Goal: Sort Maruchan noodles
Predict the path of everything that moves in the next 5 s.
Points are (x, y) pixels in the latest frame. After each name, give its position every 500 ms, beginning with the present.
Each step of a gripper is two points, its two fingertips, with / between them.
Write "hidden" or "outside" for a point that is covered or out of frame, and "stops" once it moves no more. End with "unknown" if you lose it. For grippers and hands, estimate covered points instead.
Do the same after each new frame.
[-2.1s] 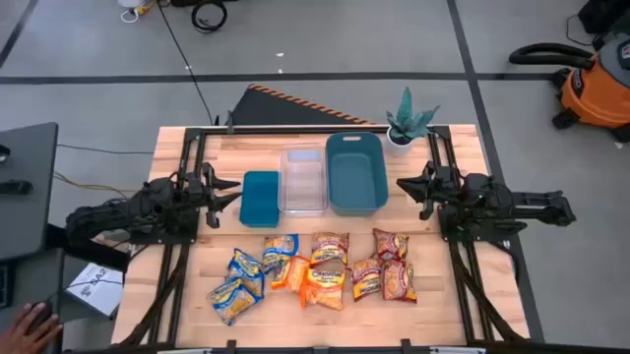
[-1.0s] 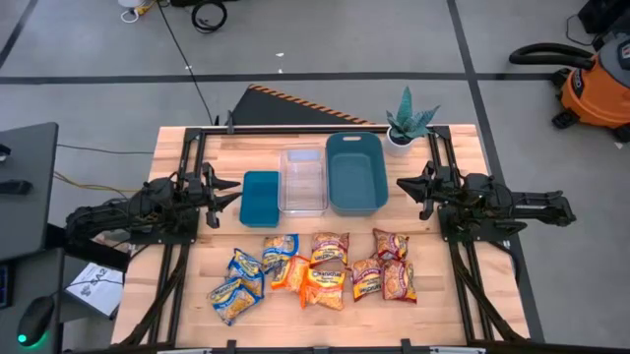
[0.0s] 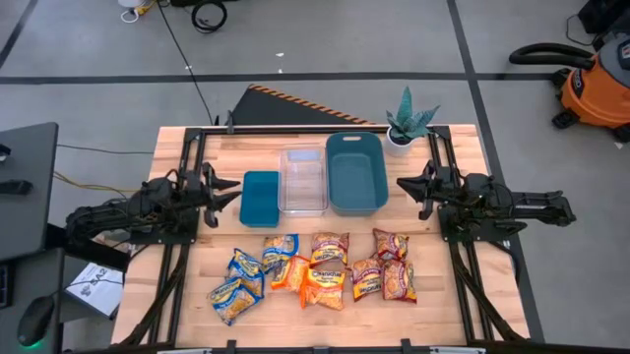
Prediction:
dark red Maruchan noodle packet: (391, 245) (391, 245) (391, 245) hidden hidden hidden (395, 245) (398, 231) hidden hidden hidden
robot's left gripper: (240, 184)/(241, 192) (237, 176)/(237, 182) (237, 176)/(236, 182) (231, 207)/(226, 216) (233, 183)/(231, 191) (228, 171)/(228, 179) stops
robot's right gripper: (397, 181)/(397, 179) (400, 175)/(400, 173) (387, 189)/(387, 188) (376, 213)/(376, 211) (380, 248)/(380, 238) (380, 258)/(379, 248) (383, 250)/(383, 250) (401, 211)/(401, 210) (389, 167)/(390, 166) (359, 147)/(359, 146) (357, 147)/(357, 147)

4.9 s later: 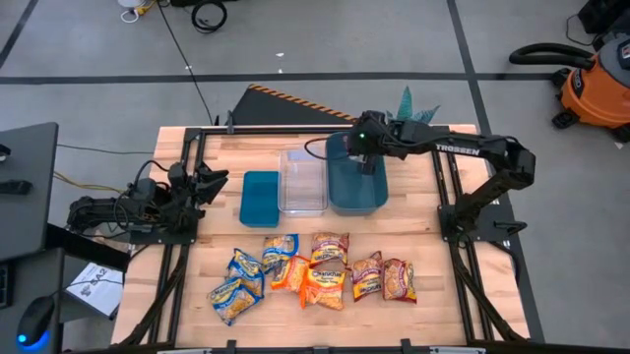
dark red Maruchan noodle packet: (399, 280) (399, 280) (399, 280) (399, 280) (398, 280) (398, 280) (388, 259) (357, 237) stops
robot's right gripper: (357, 144)/(357, 144) (354, 178)/(355, 172) (350, 225)/(350, 219) (379, 258)/(379, 251) (388, 268)/(388, 261) (388, 256)/(388, 256) (377, 244)/(377, 244) (361, 218)/(361, 218) (346, 240)/(345, 233) (334, 244)/(333, 234) (341, 244)/(339, 235)

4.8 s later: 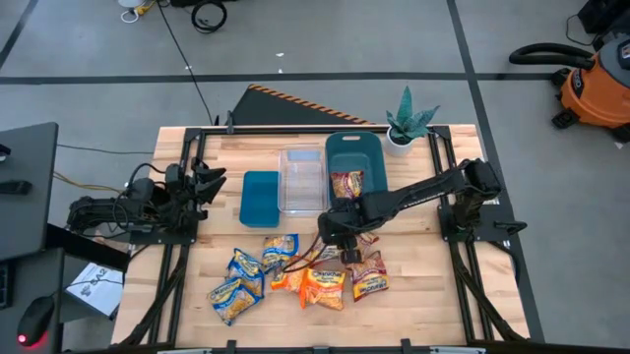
dark red Maruchan noodle packet: (358, 242) (360, 239) (363, 231) (365, 205) (361, 190) (358, 175) (356, 166) (355, 164) (355, 161) stops
robot's right gripper: (337, 243)/(335, 233) (343, 239)/(343, 238) (356, 228)/(356, 227) (361, 194)/(361, 193) (361, 158)/(362, 157) (358, 141)/(358, 141) (348, 155)/(349, 152) (339, 162)/(342, 153) (335, 230)/(334, 220) (350, 269)/(350, 258) (351, 275)/(351, 263)

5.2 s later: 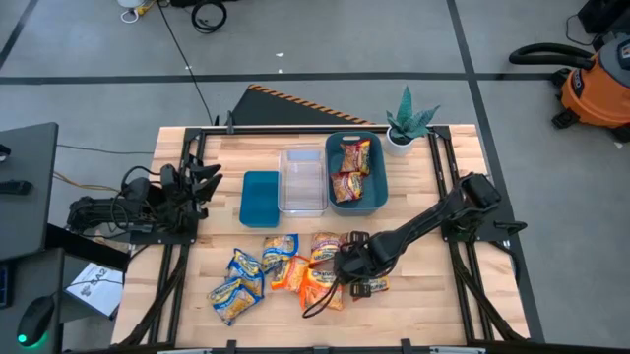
dark red Maruchan noodle packet: (369, 276) (367, 272) (365, 235) (363, 198) (360, 179) (363, 188) stops
robot's right gripper: (352, 275)/(352, 264) (355, 264)/(355, 264) (361, 227)/(361, 226) (366, 177)/(366, 176) (360, 157)/(360, 157) (363, 179)/(364, 174) (343, 215)/(344, 207) (350, 261)/(350, 253) (346, 268)/(348, 255) (348, 249)/(348, 247) (340, 232)/(340, 232)

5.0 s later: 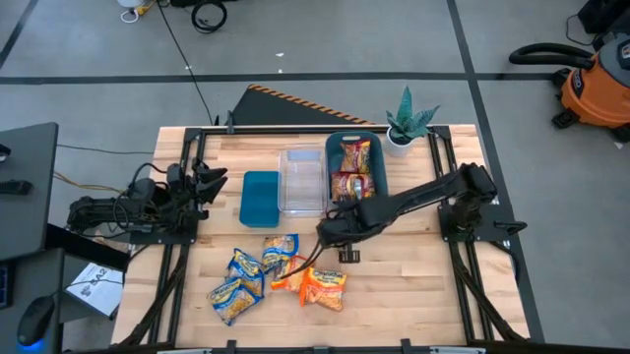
dark red Maruchan noodle packet: hidden (330, 181) (345, 163) (346, 172) stops
blue Maruchan noodle packet: (280, 252) (280, 252) (280, 252) (280, 252) (280, 252) (280, 252) (280, 252) (280, 252) hidden hidden (271, 240)
robot's left gripper: (227, 170)/(227, 177) (227, 170)/(227, 177) (227, 170)/(227, 178) (227, 170)/(227, 178) (223, 166)/(223, 174) (234, 176)/(233, 183) (264, 210)/(265, 216) (270, 240)/(274, 247) (289, 252)/(291, 262) (285, 252)/(286, 259) (274, 242)/(274, 242)
robot's right gripper: (340, 232)/(340, 232) (339, 173)/(339, 173) (351, 163)/(351, 163) (369, 154)/(371, 149) (358, 184)/(359, 178) (358, 191)/(359, 186) (363, 199)/(364, 193) stops

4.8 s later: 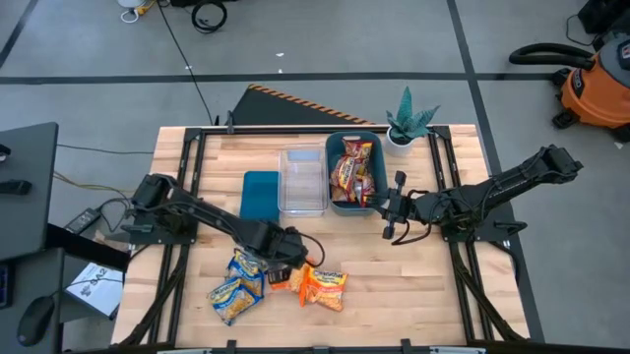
blue Maruchan noodle packet: (273, 253) (268, 220) (260, 193) (254, 198) stops
blue Maruchan noodle packet: (233, 300) (233, 300) (233, 300) (233, 300) (233, 300) (233, 300) (233, 300) (233, 300) (234, 300) (242, 295) (254, 271)
robot's left gripper: (281, 252)/(281, 253) (259, 216)/(259, 217) (260, 181)/(260, 181) (253, 193)/(254, 194) (254, 182)/(260, 187) (252, 235)/(255, 243) (244, 281)/(247, 289) (242, 287)/(239, 296) (245, 287)/(242, 296) (244, 291)/(244, 291) (252, 255)/(252, 255)

